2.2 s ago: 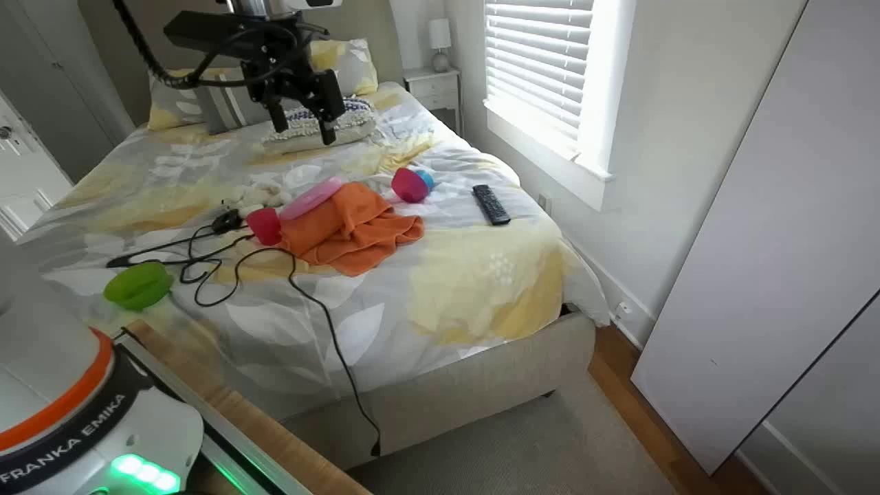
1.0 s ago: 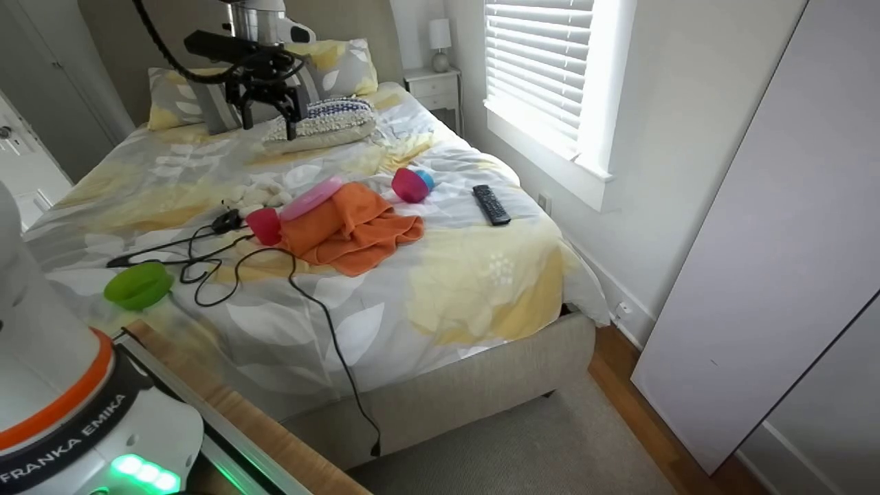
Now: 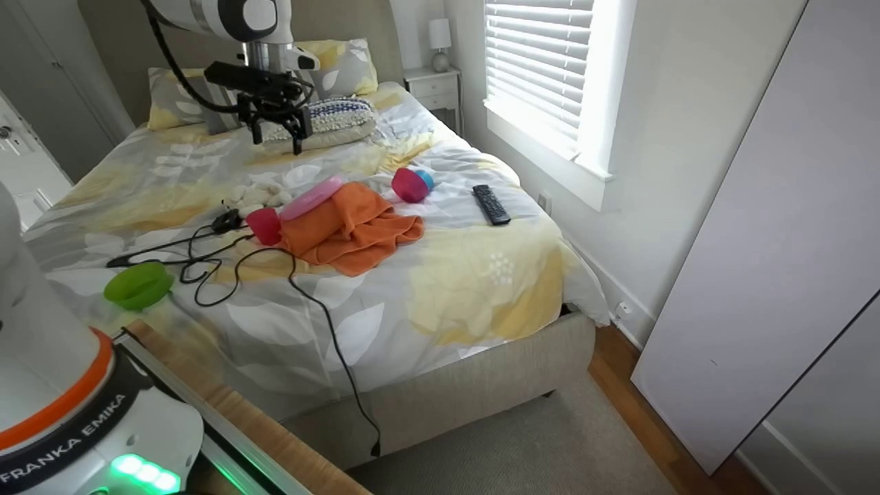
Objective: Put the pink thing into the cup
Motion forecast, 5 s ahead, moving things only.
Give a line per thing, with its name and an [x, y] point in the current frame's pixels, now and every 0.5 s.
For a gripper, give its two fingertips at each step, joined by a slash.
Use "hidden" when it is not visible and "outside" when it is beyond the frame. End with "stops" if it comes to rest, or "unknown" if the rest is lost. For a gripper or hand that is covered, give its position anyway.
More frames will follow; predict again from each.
gripper: [297, 154]/[261, 145] [310, 178]/[279, 168] [327, 185]/[299, 175] [339, 189]/[314, 179] [337, 189]/[324, 184] [316, 162]/[314, 162] [300, 152]/[295, 151] [326, 170]/[302, 164] [346, 182]/[313, 172] [341, 186]/[309, 175] [333, 196]/[302, 184]

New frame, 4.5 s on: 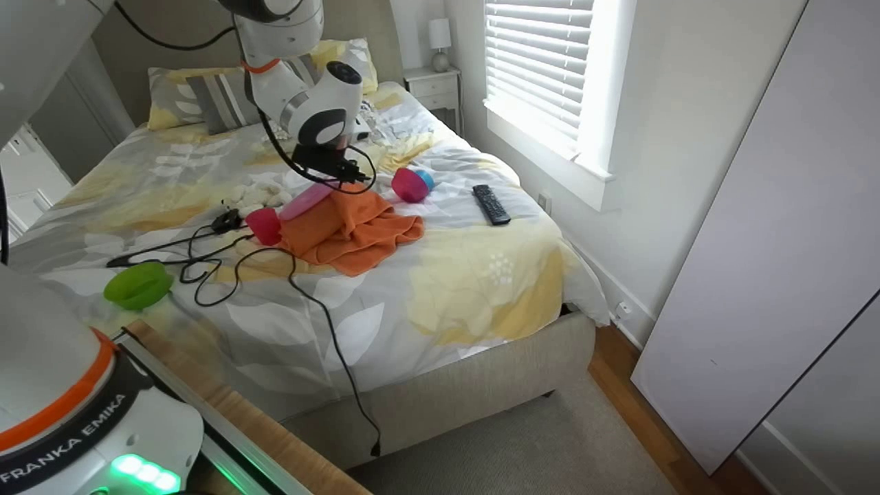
pink oblong case: [311, 197] [308, 195] [306, 194] [291, 175] [250, 166] [249, 173] [255, 176] [260, 180] [260, 186] [262, 193] [266, 203]
gripper: [340, 186]/[308, 176] [333, 196]/[302, 184] [325, 190]/[308, 183] [307, 164]/[290, 159] [267, 149]/[248, 146] [266, 156]/[246, 154] [278, 164]/[260, 162] [278, 163]/[260, 161] [277, 167]/[259, 166] [279, 174]/[262, 172] [282, 182]/[264, 181]

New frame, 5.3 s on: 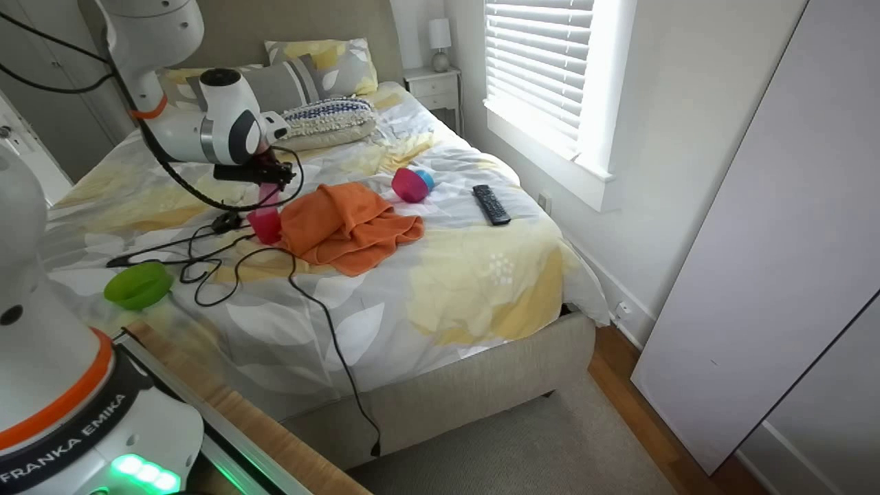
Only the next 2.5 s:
gripper: [282, 189]/[265, 188] [282, 193]/[256, 193] [281, 169]/[246, 172] [252, 168]/[212, 163] [279, 155]/[242, 145] [286, 153]/[253, 142]

